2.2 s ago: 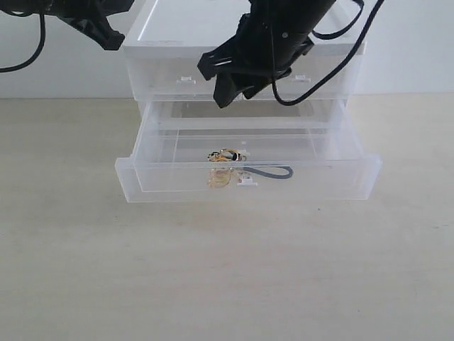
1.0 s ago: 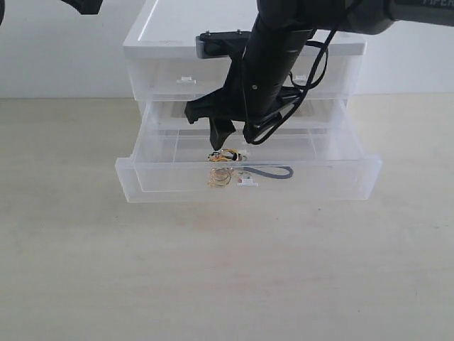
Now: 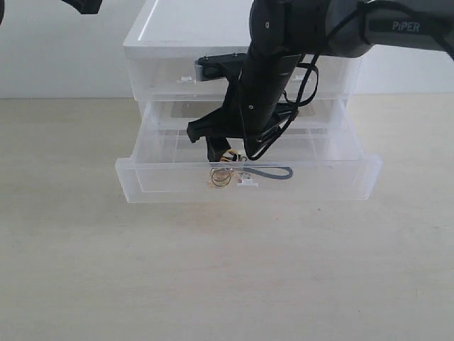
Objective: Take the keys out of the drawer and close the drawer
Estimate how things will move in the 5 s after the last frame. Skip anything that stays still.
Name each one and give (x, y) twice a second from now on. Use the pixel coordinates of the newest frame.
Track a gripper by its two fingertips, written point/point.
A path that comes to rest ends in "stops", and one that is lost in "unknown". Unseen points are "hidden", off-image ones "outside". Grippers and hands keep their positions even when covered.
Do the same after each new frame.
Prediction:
gold keychain with black loop strap: (243, 168) (243, 169) (248, 160) (252, 127) (250, 122) (244, 175) (245, 257) (242, 273) stops
robot's left gripper: outside outside outside outside outside outside outside outside (159, 111)/(160, 111) (145, 185)/(147, 186) (157, 215)/(159, 216)
robot's right gripper: (213, 161)/(247, 153) (224, 162)/(246, 155) (232, 150)/(235, 149) (235, 98)/(236, 97) (234, 46)/(235, 46) (205, 124)/(207, 124) (224, 204)/(230, 200) (232, 193)/(240, 188) (274, 186)/(275, 185) (307, 187)/(307, 187) (310, 203)/(310, 202)

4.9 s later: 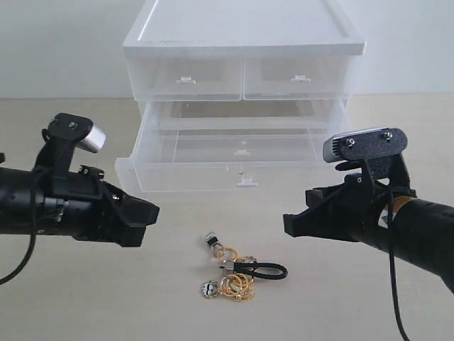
wide clear plastic drawer: (247, 161) (238, 146) (240, 136) (241, 125) (242, 118) stops
robot's left gripper: (151, 213)/(152, 214) (162, 176)/(164, 177) (170, 147)/(172, 147) (176, 125)/(178, 126) (175, 117)/(177, 118) (172, 120)/(174, 120) (145, 123)/(148, 123) (122, 169)/(124, 170) (88, 187)/(90, 188) (83, 182)/(84, 184) outside
robot's right gripper: (311, 196)/(311, 196) (298, 173)/(298, 173) (286, 159)/(287, 159) (300, 128)/(301, 128) (295, 114)/(295, 114) (293, 119)/(294, 119) (319, 133)/(319, 133) (382, 149)/(383, 149) (382, 155)/(382, 155) stops

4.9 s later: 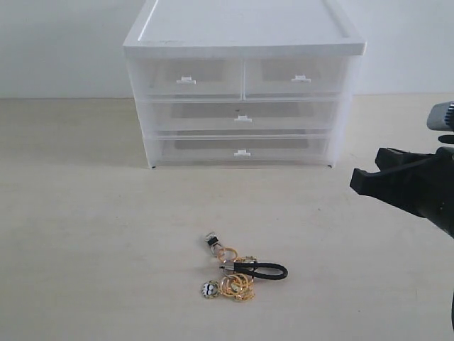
robot's right gripper: (382, 155)/(382, 155) (382, 155)/(383, 155) (382, 155)/(383, 155) (382, 155)/(383, 155) (382, 155)/(383, 155) (382, 154)/(383, 154) (382, 154)/(383, 154) (390, 155)/(390, 155) outside outside outside

